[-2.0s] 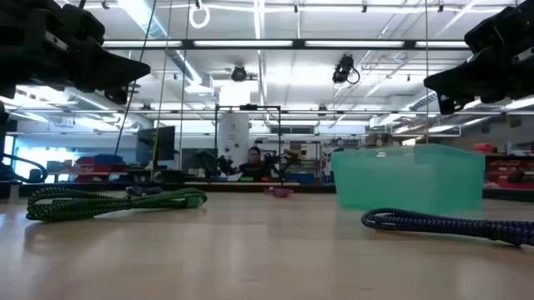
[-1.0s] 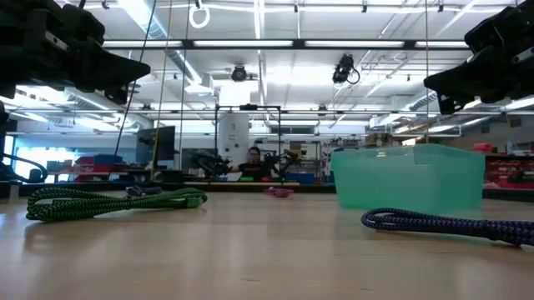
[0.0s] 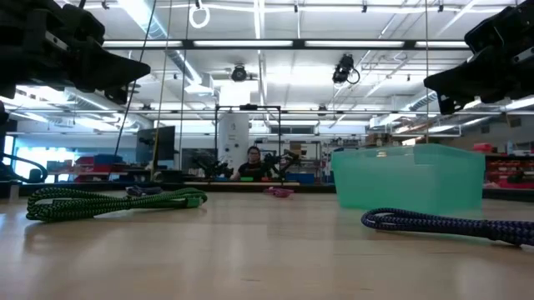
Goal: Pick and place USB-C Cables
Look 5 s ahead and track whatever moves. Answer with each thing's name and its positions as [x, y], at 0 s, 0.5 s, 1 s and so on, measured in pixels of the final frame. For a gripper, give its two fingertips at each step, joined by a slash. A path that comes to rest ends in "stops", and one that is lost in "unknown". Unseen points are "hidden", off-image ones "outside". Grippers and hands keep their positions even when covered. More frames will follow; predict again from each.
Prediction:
robot's left gripper: [150, 72]/[150, 72] [150, 72]/[150, 72] [150, 72]/[150, 72] [150, 69]/[150, 69] [154, 29]/[153, 28] [175, 68]/[176, 59] [183, 58]/[186, 49] [196, 55]/[198, 48] [196, 61]/[199, 58] [194, 66]/[198, 65] [191, 76]/[195, 72]
robot's right gripper: [425, 83]/[424, 84] [425, 83]/[424, 84] [423, 68]/[422, 69] [429, 1]/[428, 2] [389, 85]/[391, 87] [358, 78]/[359, 78] [395, 129]/[392, 129] [412, 163]/[400, 163] [409, 192]/[396, 190] [403, 185]/[402, 184] [386, 113]/[385, 113]

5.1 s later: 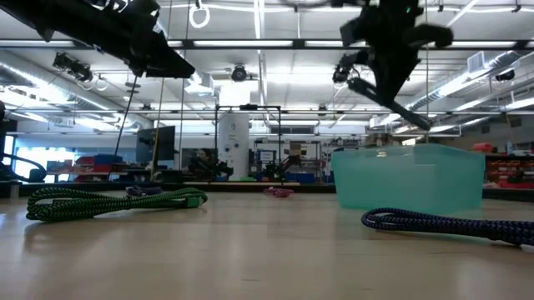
dark teal coiled cable: [390, 104] [411, 122] [409, 146] [401, 171] [394, 196] [392, 201] stops
navy braided cable: [455, 227] [455, 227] [455, 227] [455, 227] [455, 227] [455, 227] [457, 224] [390, 97] [347, 48] [338, 84] [367, 111]
robot's left gripper: [191, 76]/[195, 72] [191, 79]/[195, 70] [187, 86]/[189, 77] [187, 85]/[189, 78] [188, 84]/[191, 77] [189, 82]/[191, 71] [188, 82]/[188, 69] [188, 81]/[188, 68] [186, 78]/[185, 63] [187, 71]/[185, 56] [186, 73]/[184, 57]
robot's right gripper: [387, 104]/[385, 105] [412, 121]/[410, 121] [425, 154]/[411, 153] [384, 64]/[373, 81] [436, 77]/[432, 102] [531, 197]/[505, 202] [487, 236]/[482, 233] [391, 107]/[389, 107] [337, 38]/[336, 39] [340, 95]/[339, 95] [363, 107]/[362, 107]

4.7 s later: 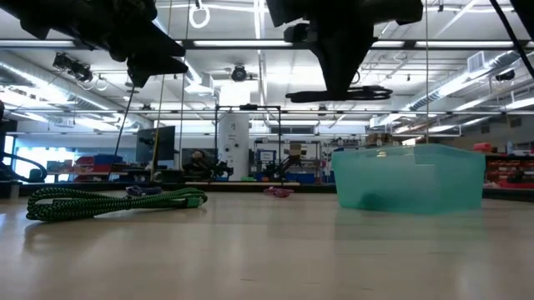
navy braided cable: [340, 94] [385, 122] [372, 95] [420, 80] [432, 107] [406, 180] [399, 197] stops
robot's left gripper: [187, 71]/[185, 55] [186, 73]/[184, 57] [186, 73]/[184, 57] [186, 73]/[184, 57] [187, 73]/[185, 59] [186, 73]/[183, 58] [185, 73]/[183, 58] [155, 119]/[163, 114] [155, 100]/[154, 79] [146, 156]/[154, 133] [156, 205]/[169, 196]
robot's right gripper: [342, 98]/[339, 98] [377, 127]/[376, 126] [362, 98]/[362, 98] [410, 66]/[409, 66] [428, 111]/[426, 111] [421, 121]/[406, 121] [302, 39]/[288, 40] [254, 82]/[239, 78] [253, 94]/[245, 86] [301, 16]/[302, 15] [392, 8]/[388, 16]

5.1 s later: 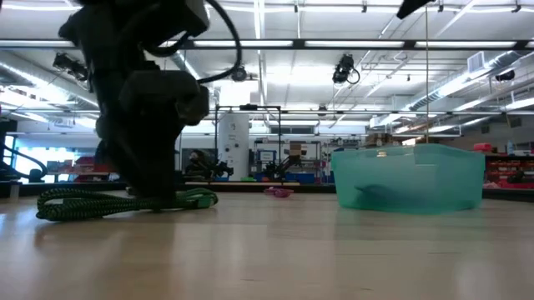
green braided cable: [126, 204] [199, 139] [272, 73] hidden hidden hidden [271, 8] [271, 8] [275, 8] [278, 5] [282, 10]
robot's left gripper: [154, 210]/[166, 205] [193, 180]/[194, 180] [288, 71]/[289, 70] outside outside outside outside outside outside outside outside
robot's right gripper: [405, 9]/[400, 17] [429, 4]/[421, 14] outside/[441, 3] outside/[405, 15] outside outside outside outside outside outside outside

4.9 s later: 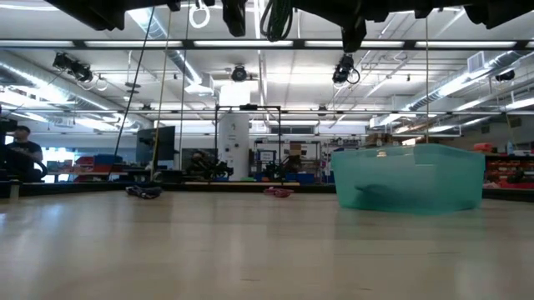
green braided cable: [279, 8] [294, 15] [310, 18] [355, 62] [400, 106] [407, 122] [399, 168] [394, 197] stops
robot's left gripper: outside outside [281, 10]/outside [238, 49]/[233, 30] [234, 47]/[229, 30] [234, 46]/[230, 30] [234, 46]/[230, 30] [224, 83]/[226, 75] [174, 131]/[183, 131] [171, 141]/[179, 143] [195, 144]/[200, 144]
robot's right gripper: outside [290, 11]/[290, 14] [306, 19]/[307, 20] [338, 41]/[339, 40] [409, 122]/[407, 120] [417, 131]/[413, 128] [425, 138]/[411, 128] [345, 50]/[346, 55] [316, 31]/[322, 40] [297, 36]/[301, 46] [292, 13]/[298, 19]

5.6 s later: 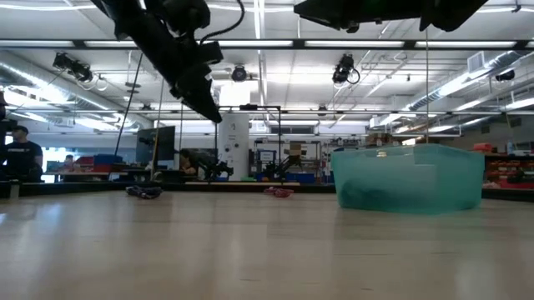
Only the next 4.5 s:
dark purple coiled cable: [144, 192] [144, 192] [144, 192] [144, 192] [144, 192] [144, 192] [145, 191] [150, 189] [224, 141] [269, 58]
robot's left gripper: [217, 120]/[220, 120] [220, 115]/[223, 115] [219, 115]/[222, 115] [178, 109]/[177, 110] [140, 146]/[129, 148] [147, 174]/[126, 174] [138, 194]/[121, 194] [142, 191]/[140, 191] [218, 150]/[217, 150] [271, 71]/[271, 70]
robot's right gripper: [294, 8]/[300, 12] [295, 28]/[301, 29] [298, 58]/[302, 56] [309, 85]/[309, 81] [310, 88]/[309, 83] [312, 92]/[311, 87] [313, 93]/[312, 88] [313, 93]/[312, 89] [309, 59]/[315, 57] [295, 5]/[298, 12]

